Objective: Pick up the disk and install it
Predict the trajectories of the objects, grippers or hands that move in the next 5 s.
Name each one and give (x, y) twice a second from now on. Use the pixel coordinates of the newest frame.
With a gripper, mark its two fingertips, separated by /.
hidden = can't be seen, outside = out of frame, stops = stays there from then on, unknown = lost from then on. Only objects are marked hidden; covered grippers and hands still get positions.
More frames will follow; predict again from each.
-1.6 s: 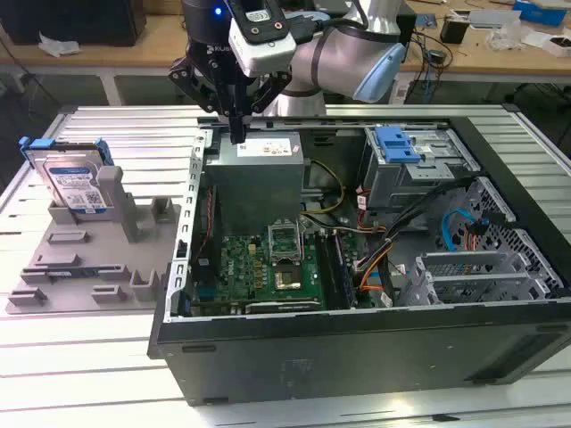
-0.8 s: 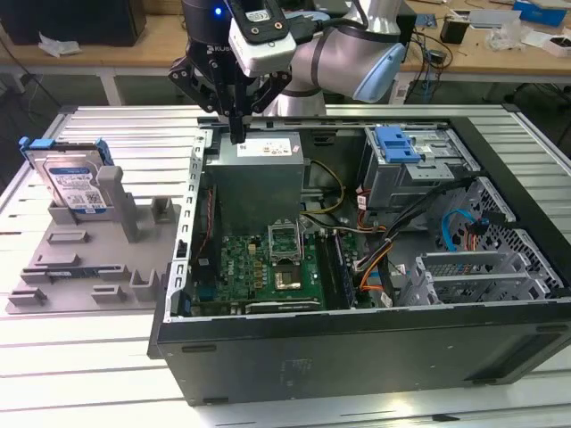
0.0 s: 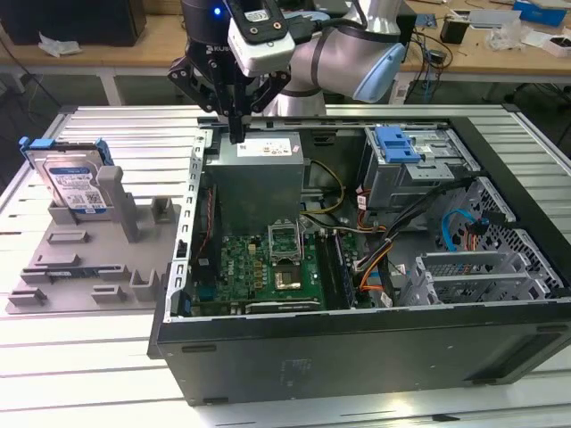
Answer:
gripper: (237, 140)/(236, 140) (225, 132)/(225, 132) (205, 129)/(205, 129) (187, 128)/(187, 128) (171, 126)/(170, 126) (155, 123)/(154, 123) (137, 120)/(137, 120) (121, 119)/(121, 119) (100, 117)/(99, 117) (84, 116)/(84, 116) (70, 114)/(69, 114)

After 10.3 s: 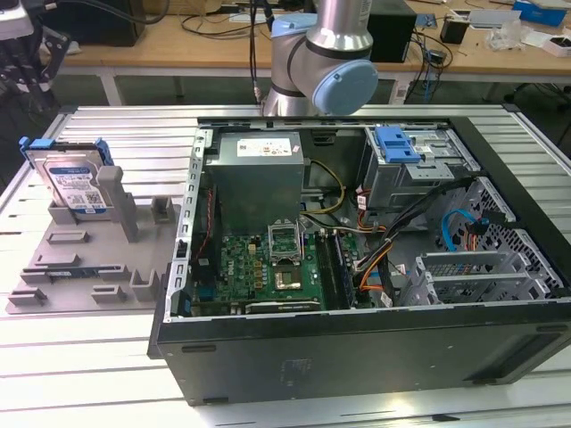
gripper: (45, 109)/(45, 109) (44, 109)/(43, 109) (43, 109)/(42, 109) (53, 107)/(28, 112) (52, 107)/(27, 113) (50, 106)/(26, 115) (49, 107)/(27, 116) stops

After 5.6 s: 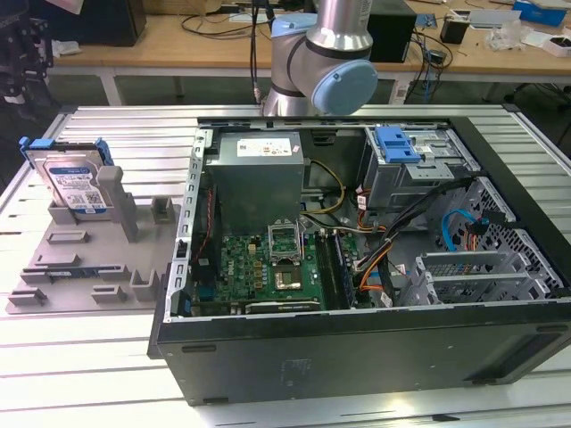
gripper: (43, 108)/(29, 120) (43, 108)/(30, 121) (42, 109)/(31, 122) (40, 112)/(32, 124) (37, 114)/(29, 126) (35, 112)/(25, 127) (35, 113)/(24, 128) (38, 114)/(26, 130) (39, 118)/(27, 133) (40, 124)/(27, 140) (44, 129)/(32, 145)

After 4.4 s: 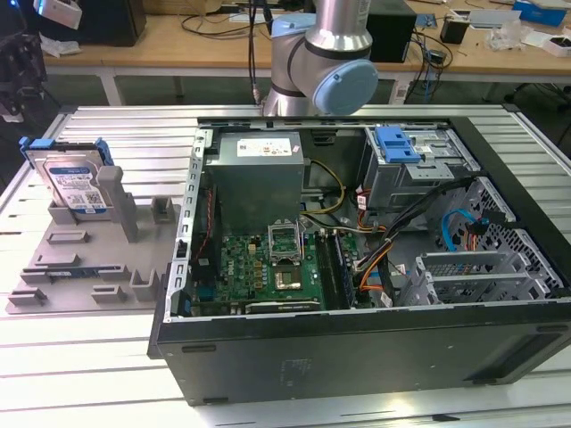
gripper: (39, 123)/(27, 139) (43, 127)/(31, 143) (46, 133)/(34, 149) (48, 135)/(36, 151) (46, 135)/(35, 151) (47, 137)/(35, 153) (48, 140)/(37, 156) (50, 142)/(39, 159) (51, 145)/(40, 161) stops

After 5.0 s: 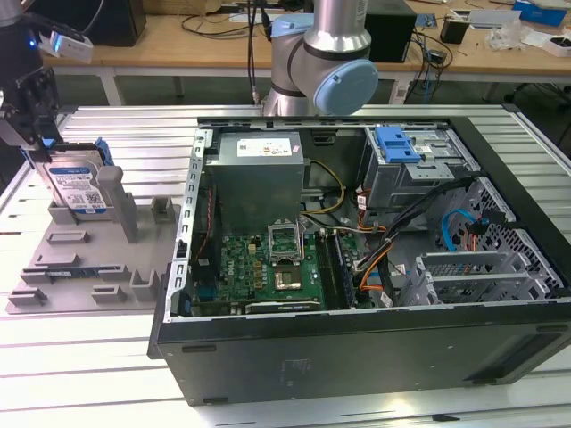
gripper: (53, 148)/(42, 164) (53, 149)/(43, 166) (53, 151)/(43, 167) (54, 152)/(44, 169) (54, 154)/(44, 170) (55, 155)/(45, 171) (54, 158)/(47, 171) stops

